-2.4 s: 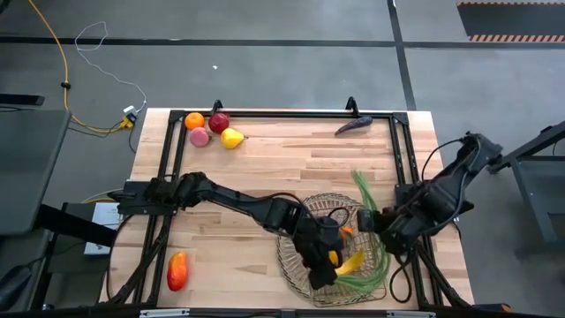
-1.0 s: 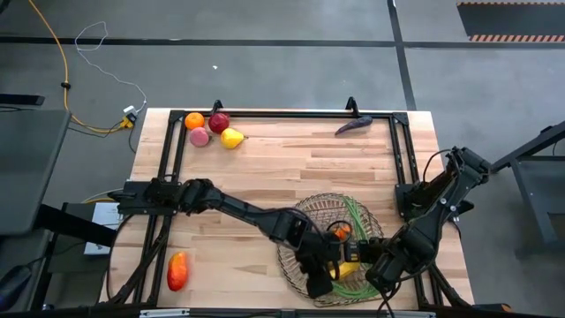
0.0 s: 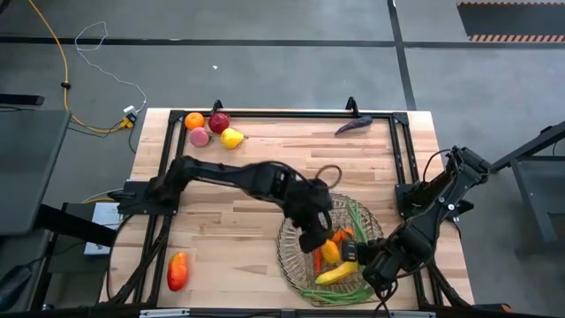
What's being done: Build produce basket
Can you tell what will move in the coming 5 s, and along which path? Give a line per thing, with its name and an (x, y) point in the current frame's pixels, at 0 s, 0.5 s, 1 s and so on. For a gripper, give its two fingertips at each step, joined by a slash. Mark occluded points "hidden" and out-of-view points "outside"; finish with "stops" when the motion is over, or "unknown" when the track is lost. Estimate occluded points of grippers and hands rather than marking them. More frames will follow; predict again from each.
robot's left gripper: (319, 234)/(322, 243) (311, 200)/(314, 213) (296, 214)/(298, 230) (294, 201)/(296, 217) (269, 183)/(272, 199) (286, 219)/(286, 234) (274, 192)/(271, 204) (257, 154)/(257, 162) (248, 160)/(247, 175) (224, 186)/(229, 196) (190, 200)/(205, 206)
robot's right gripper: (359, 258)/(359, 258) (355, 258)/(354, 258) (355, 257)/(351, 255) (369, 258)/(355, 251) (361, 237)/(354, 222) (366, 208)/(366, 192) (349, 195)/(352, 182) (342, 163)/(348, 150) (340, 154)/(346, 143) (338, 153)/(345, 145) (337, 163)/(343, 155)

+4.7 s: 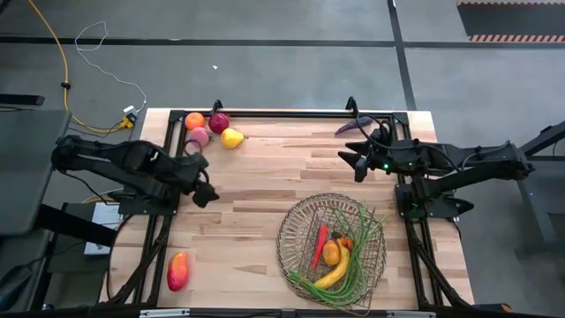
red-orange mango: (177, 271) (177, 271) (177, 271) (177, 277) (177, 290) (173, 291) (190, 275) (225, 224) (266, 205) (301, 223) (335, 242)
robot's left gripper: (209, 189)/(219, 197) (179, 215)/(196, 221) (164, 260)/(182, 267) (170, 267)/(188, 274) (176, 275)/(193, 282) (168, 280)/(182, 289) (183, 276)/(192, 283) (230, 216)/(236, 223) (260, 161)/(258, 171) (298, 189)/(296, 198) (339, 235)/(340, 248)
robot's right gripper: (338, 153)/(344, 146) (336, 165)/(342, 156) (335, 167)/(340, 157) (335, 167)/(341, 157) (335, 167)/(341, 157) (336, 167)/(341, 157) (336, 165)/(342, 156) (334, 165)/(339, 155) (330, 166)/(333, 156) (341, 168)/(342, 156) (356, 163)/(356, 150)

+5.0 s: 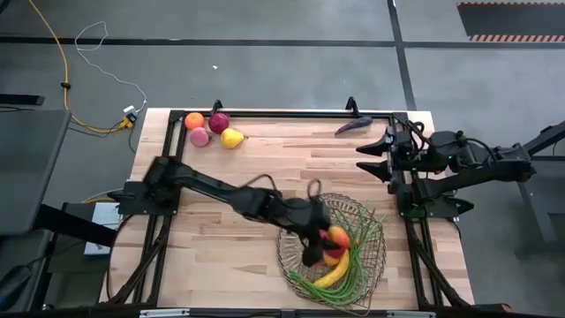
red-orange mango: (335, 242) (335, 256) (328, 265) (317, 272) stops
robot's left gripper: (339, 235)/(340, 248) (340, 254)/(339, 267) (338, 257)/(335, 276) (332, 227)/(329, 245) (299, 171)/(297, 189) (252, 155)/(252, 171) (236, 153)/(233, 168) (238, 152)/(237, 167) (235, 136)/(242, 147) (221, 130)/(235, 133) (222, 130)/(236, 133)
robot's right gripper: (356, 163)/(356, 150) (356, 165)/(356, 151) (356, 164)/(356, 151) (355, 161)/(356, 149) (353, 163)/(354, 150) (345, 166)/(347, 153) (342, 165)/(344, 153) (342, 171)/(344, 157) (341, 165)/(347, 145) stops

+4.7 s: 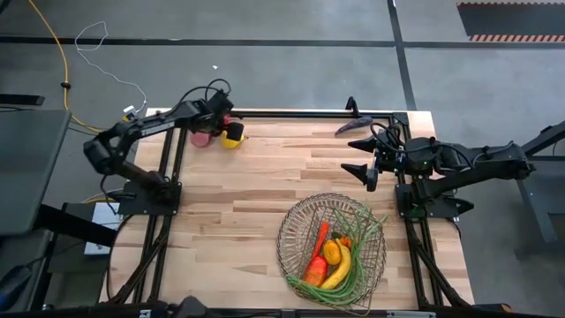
yellow pear: (232, 138) (232, 138) (232, 138) (232, 138) (232, 137) (237, 133) (260, 133) (284, 167) (323, 222) (339, 242) (336, 245)
robot's left gripper: (218, 130)/(233, 134) (221, 130)/(235, 133) (222, 136)/(237, 137) (221, 136)/(236, 135) (223, 140)/(237, 140) (228, 133)/(237, 134) (252, 133)/(256, 140) (271, 158)/(273, 168) (323, 216)/(321, 229) (334, 234)/(333, 246) (334, 233)/(332, 249)
robot's right gripper: (341, 165)/(347, 145) (341, 165)/(347, 145) (341, 165)/(347, 145) (341, 165)/(347, 145) (341, 165)/(348, 145) (341, 166)/(347, 146) (340, 167)/(346, 147) (342, 160)/(347, 140) (348, 152)/(353, 129) stops

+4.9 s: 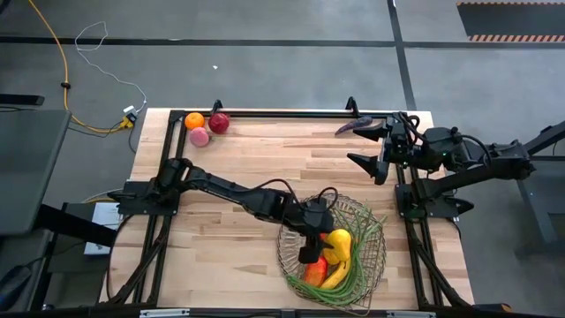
yellow pear: (339, 244) (326, 248) stops
robot's left gripper: (334, 234)/(332, 248) (333, 222)/(329, 244) (302, 136)/(304, 158) (244, 120)/(247, 140) (218, 120)/(221, 139) (223, 124)/(226, 142) (219, 114)/(227, 126) (199, 120)/(216, 126) (195, 122)/(212, 126) (195, 127)/(213, 129) (195, 127)/(213, 127)
robot's right gripper: (347, 154)/(352, 132) (347, 153)/(353, 131) (346, 156)/(352, 133) (338, 162)/(345, 140) (325, 163)/(334, 142) stops

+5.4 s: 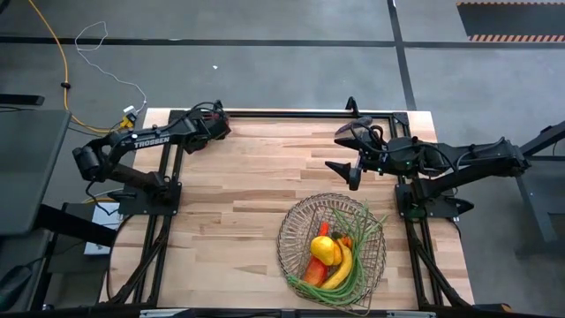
pink peach: (200, 137) hidden hidden hidden (205, 139) (233, 137) (249, 145) (251, 148) (264, 164) (306, 216) (340, 233)
robot's left gripper: (188, 130)/(206, 128) (191, 136)/(208, 131) (193, 136)/(209, 132) (194, 137)/(210, 134) (200, 139)/(214, 139) (226, 135)/(236, 137) (250, 138)/(247, 148) (250, 141)/(247, 151) (260, 152)/(258, 162) (308, 213)/(307, 228) (338, 225)/(339, 242)
robot's right gripper: (326, 162)/(334, 142) (326, 162)/(334, 142) (326, 162)/(334, 141) (326, 159)/(335, 140) (326, 159)/(335, 140) (326, 159)/(335, 140) (324, 159)/(334, 139) (324, 157)/(333, 136) (326, 146)/(334, 127) (331, 137)/(339, 117) (331, 140)/(337, 119)

